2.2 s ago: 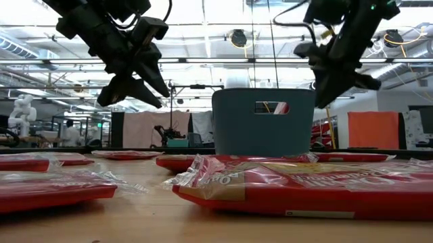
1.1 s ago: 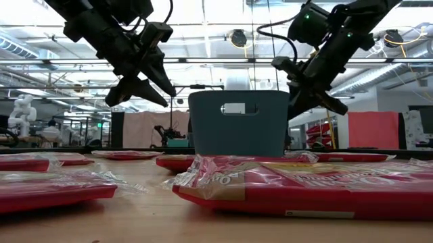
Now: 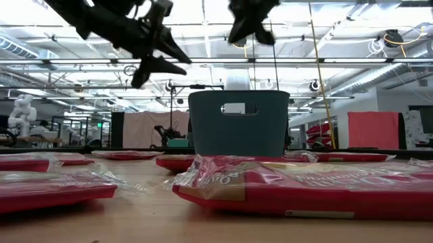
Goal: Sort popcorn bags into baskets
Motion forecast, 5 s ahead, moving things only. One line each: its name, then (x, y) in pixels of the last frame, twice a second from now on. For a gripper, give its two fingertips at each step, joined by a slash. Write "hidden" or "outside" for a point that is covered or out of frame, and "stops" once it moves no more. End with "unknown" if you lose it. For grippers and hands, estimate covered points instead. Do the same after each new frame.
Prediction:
red popcorn bag: (127, 155) (127, 155) (127, 155) (127, 155) (127, 155) (127, 155) (127, 155) (127, 155) (127, 155) (140, 130) (161, 98)
robot's left gripper: (187, 74)/(191, 64) (159, 64)/(163, 54) (158, 65)/(162, 55) (155, 69)/(159, 60) (155, 69)/(159, 59) (148, 79)/(153, 71) (103, 117)/(126, 105) (110, 155)/(141, 145) (111, 163)/(116, 162) (137, 107)/(137, 107) (157, 62)/(157, 61)
robot's right gripper: (230, 46)/(230, 46) (232, 119)/(232, 119) (240, 152)/(240, 152) (241, 156)/(241, 156) (239, 106)/(239, 106) (268, 47)/(268, 47) (288, 48)/(288, 48) (288, 40)/(288, 40) (287, 43)/(287, 43) (270, 38)/(270, 38) (219, 24)/(219, 27)

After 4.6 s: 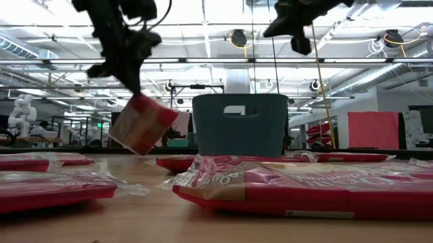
red popcorn bag: (143, 124) (166, 92) (191, 44) (211, 3) hidden hidden hidden hidden hidden hidden hidden
robot's left gripper: (139, 95)/(139, 95) (160, 56)/(160, 56) (174, 8)/(174, 8) outside outside outside outside outside outside outside outside
robot's right gripper: (262, 35)/(262, 35) (213, 21)/(214, 25) (206, 16)/(210, 32) outside/(218, 26) outside/(220, 6) outside outside outside outside outside outside

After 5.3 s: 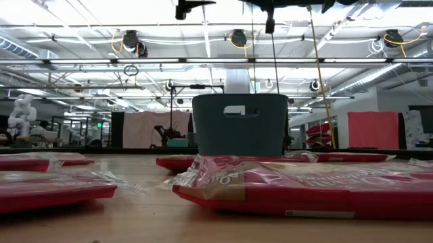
red popcorn bag: hidden (233, 0) (233, 0) (229, 2) (210, 34) (221, 42) (230, 46) (234, 43) (233, 67) (232, 91) (233, 104)
robot's left gripper: (216, 1)/outside outside outside (213, 1)/outside (204, 31)/(206, 28) (212, 49)/(213, 46) (217, 44)/(218, 42) (222, 41)/(223, 39) (230, 86)/(232, 84) (230, 98)/(232, 96) (232, 103)/(235, 101)
robot's right gripper: outside outside/(234, 2) outside/(237, 4) (259, 4)/(262, 20) (269, 6)/(272, 21) outside/(271, 17) outside/(271, 9) outside/(271, 10) outside/(272, 16) (268, 4)/(270, 20) outside/(269, 16)

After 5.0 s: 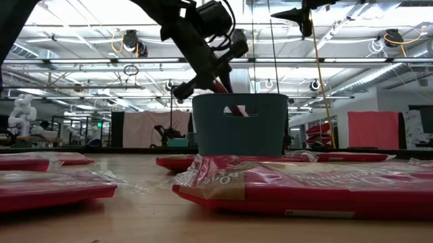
red popcorn bag: (233, 104) (236, 110) (237, 118) (238, 126) hidden hidden hidden hidden hidden hidden hidden
robot's left gripper: (232, 103)/(235, 101) (237, 107)/(239, 105) (229, 114)/(238, 108) (224, 118)/(243, 105) (216, 120)/(236, 107) (212, 112)/(221, 105) (216, 111)/(219, 109) (203, 101)/(217, 88) (223, 84)/(224, 84) (227, 99)/(227, 99) (221, 146)/(221, 146)
robot's right gripper: outside/(269, 16) outside/(269, 15) outside/(269, 16) (268, 0)/(270, 17) (268, 0)/(270, 17) (270, 7)/(272, 22) (271, 11)/(274, 26) (273, 24)/(277, 37) (273, 33)/(278, 45) (273, 34)/(279, 47) (275, 37)/(281, 50)

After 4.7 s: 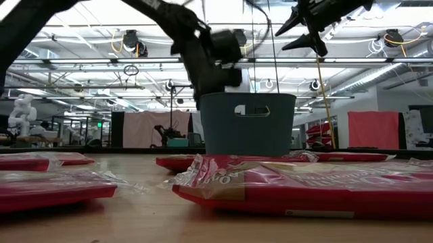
teal plastic basket: (248, 125) (245, 126) (243, 127) (242, 127) (241, 127) (237, 127) (232, 126) (227, 126) stops
robot's left gripper: (224, 128)/(224, 128) (226, 145)/(226, 145) (220, 121)/(220, 121) (228, 111)/(228, 111) (227, 139)/(227, 139) (218, 132)/(218, 131) (221, 97)/(221, 97) (209, 91)/(209, 91) (208, 92)/(209, 92) (210, 72)/(211, 71) (196, 51)/(196, 50)
robot's right gripper: (275, 37)/(281, 50) (275, 37)/(281, 50) (281, 52)/(288, 63) (291, 105)/(297, 113) (287, 104)/(290, 108) (287, 107)/(290, 111) (284, 105)/(287, 109) (272, 105)/(272, 106) (270, 112)/(270, 112) (266, 107)/(266, 107) (275, 112)/(275, 112)

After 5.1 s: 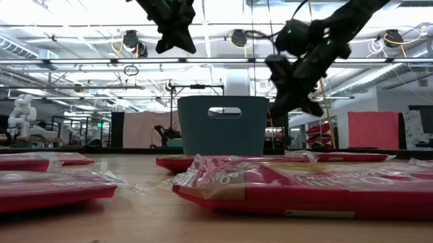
teal plastic basket: (223, 126) (220, 126) (216, 126) stops
robot's left gripper: (195, 52)/(195, 52) (186, 60)/(186, 60) (187, 57)/(187, 57) (206, 42)/(206, 42) (215, 47)/(218, 42) (217, 77)/(226, 71) (217, 84)/(221, 81) (206, 98)/(207, 96) (219, 77)/(226, 73) (238, 51)/(253, 38) (212, 45)/(226, 32)
robot's right gripper: (271, 118)/(271, 118) (260, 130)/(260, 130) (260, 126)/(260, 126) (325, 99)/(325, 99) (355, 92)/(357, 96) (359, 82)/(362, 89) (348, 88)/(352, 96) (353, 88)/(358, 96) (355, 93)/(362, 101) (313, 112)/(311, 117) (308, 139)/(298, 139)

